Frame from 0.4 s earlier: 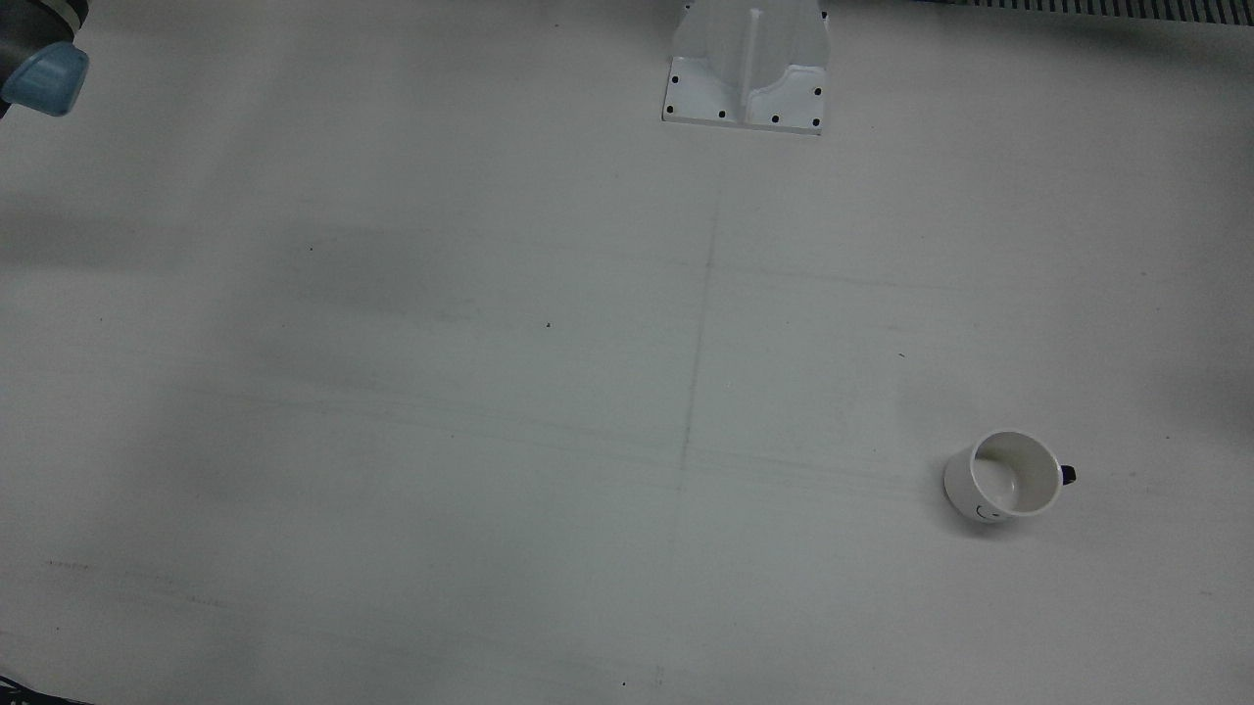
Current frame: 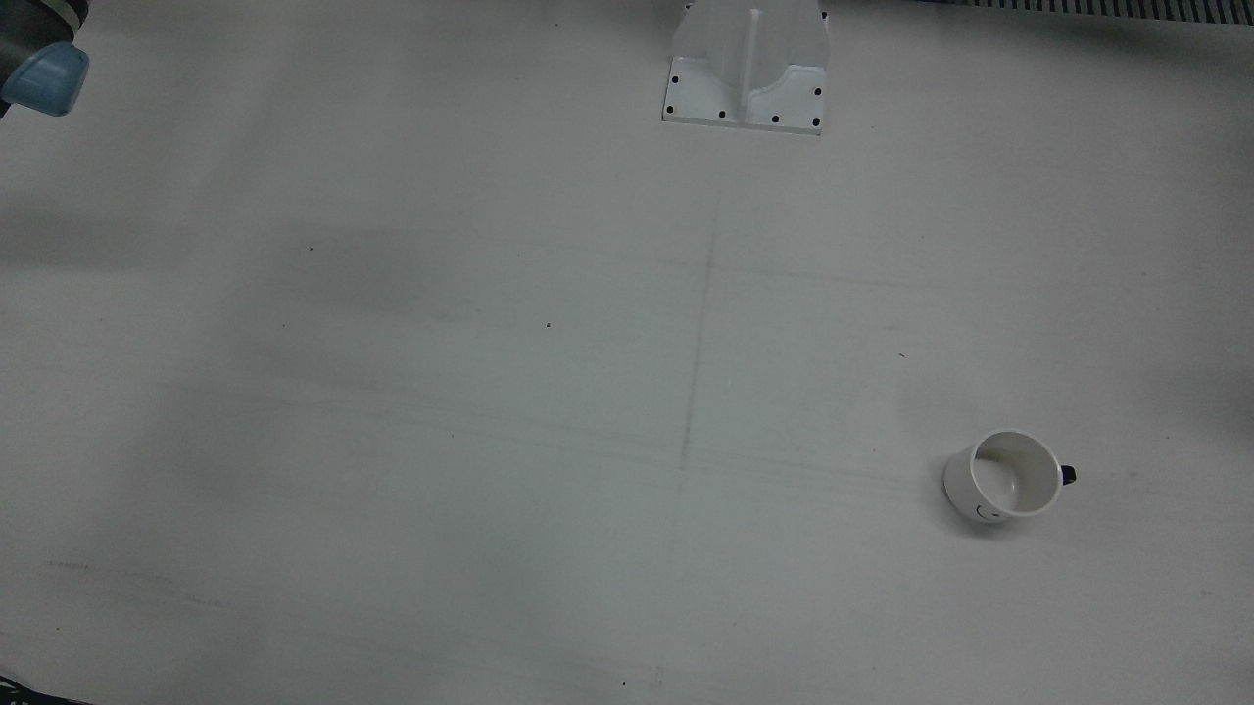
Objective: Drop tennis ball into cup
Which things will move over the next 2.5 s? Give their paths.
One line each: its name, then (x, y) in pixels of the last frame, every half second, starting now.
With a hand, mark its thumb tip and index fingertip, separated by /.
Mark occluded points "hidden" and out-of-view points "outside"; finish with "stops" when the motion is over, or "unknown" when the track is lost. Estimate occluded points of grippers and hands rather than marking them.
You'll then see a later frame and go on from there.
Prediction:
yellow-green tennis ball: hidden hidden (1171, 488) (1085, 484) (999, 480) (1005, 480)
white and black robot hand: outside outside (1153, 440)/(1116, 495) (1102, 428)/(1064, 526) (1050, 417)/(1013, 556) (1219, 495)/(1189, 654)

